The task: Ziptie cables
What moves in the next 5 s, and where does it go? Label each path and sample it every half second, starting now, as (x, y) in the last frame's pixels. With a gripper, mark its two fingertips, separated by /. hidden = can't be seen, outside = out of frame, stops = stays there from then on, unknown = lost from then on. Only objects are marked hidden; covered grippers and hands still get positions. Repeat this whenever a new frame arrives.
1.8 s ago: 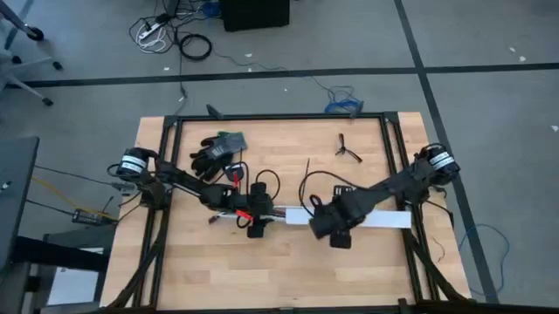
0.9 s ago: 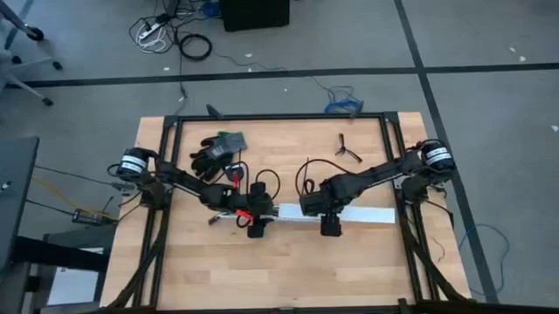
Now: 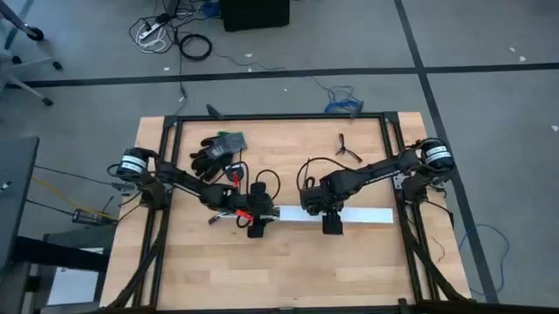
left gripper: (274, 220)/(274, 207) (274, 220)/(274, 207) (274, 219)/(275, 199) (282, 222)/(284, 205) (287, 218)/(288, 211) (286, 212)/(287, 210) (286, 213)/(287, 210) (287, 212)/(288, 210) (287, 214)/(288, 210) (287, 215)/(288, 207) (284, 213)/(285, 203)

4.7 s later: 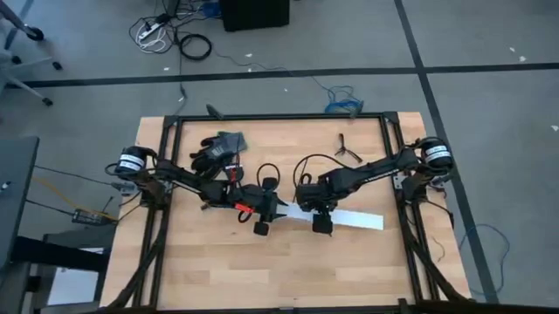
left gripper: (286, 215)/(288, 205) (282, 211)/(283, 201) (277, 207)/(278, 197) (272, 202)/(273, 194) (273, 202)/(274, 195) (275, 204)/(276, 198) (280, 208)/(281, 205) stops

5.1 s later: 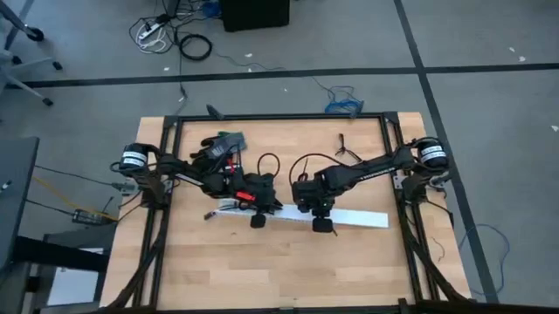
white cable duct cover: (332, 216) (332, 216) (332, 216) (331, 209) (331, 203) (335, 217) stops
white slotted cable duct: (273, 211) (273, 211) (273, 211) (273, 205) (273, 200) (275, 213) stops
bundle of cables: (271, 211) (271, 211) (271, 211) (271, 205) (271, 200) (273, 213) stops
left gripper: (282, 209)/(283, 205) (282, 209)/(283, 205) (282, 209)/(283, 206) (282, 203)/(283, 200) (283, 198)/(285, 195) (281, 208)/(283, 204) (247, 202)/(251, 193) (240, 210)/(245, 198) (254, 216)/(259, 196) (255, 221)/(259, 200) (253, 219)/(256, 200)
right gripper: (311, 219)/(312, 205) (314, 216)/(314, 204) (316, 214)/(316, 202) (313, 210)/(314, 197) (308, 210)/(311, 194) (311, 220)/(314, 205) (303, 218)/(308, 203) (291, 215)/(297, 202) (294, 219)/(298, 204) stops

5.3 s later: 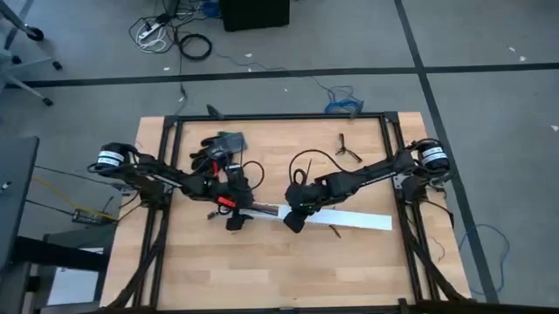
left gripper: (253, 218)/(255, 202) (253, 217)/(255, 203) (253, 217)/(255, 204) (253, 218)/(255, 204) (253, 218)/(255, 204) (256, 219)/(258, 203) (263, 220)/(266, 201) (272, 221)/(274, 201) (275, 220)/(275, 202) (274, 220)/(274, 206) (272, 226)/(273, 212)

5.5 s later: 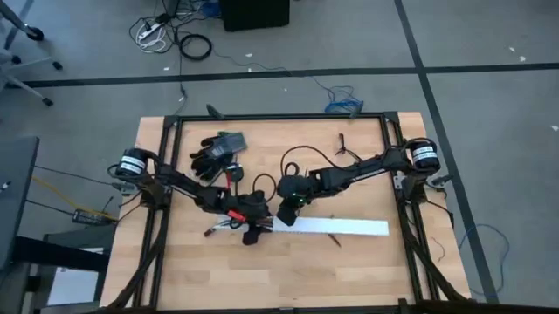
white cable duct cover: (330, 226) (328, 239) (328, 234) (328, 233) (328, 233) (328, 232) (327, 232) (323, 233) (318, 234) stops
white slotted cable duct: (273, 225) (270, 238) (270, 235) stops
bundle of cables: (271, 225) (268, 238) (268, 235) stops
left gripper: (271, 231)/(272, 217) (269, 244)/(270, 230) (269, 241)/(270, 227) (269, 240)/(270, 226) (268, 239)/(269, 225) (268, 238)/(269, 224) (268, 238)/(269, 224) (267, 238)/(268, 225) (264, 241)/(266, 224) (257, 242)/(260, 223) (252, 240)/(253, 226)
right gripper: (288, 222)/(293, 212) (287, 233)/(291, 223) (288, 235)/(291, 225) (287, 235)/(289, 224) (286, 234)/(288, 223) (285, 234)/(287, 222) (289, 237)/(290, 223) (288, 239)/(289, 225) (283, 240)/(285, 225) stops

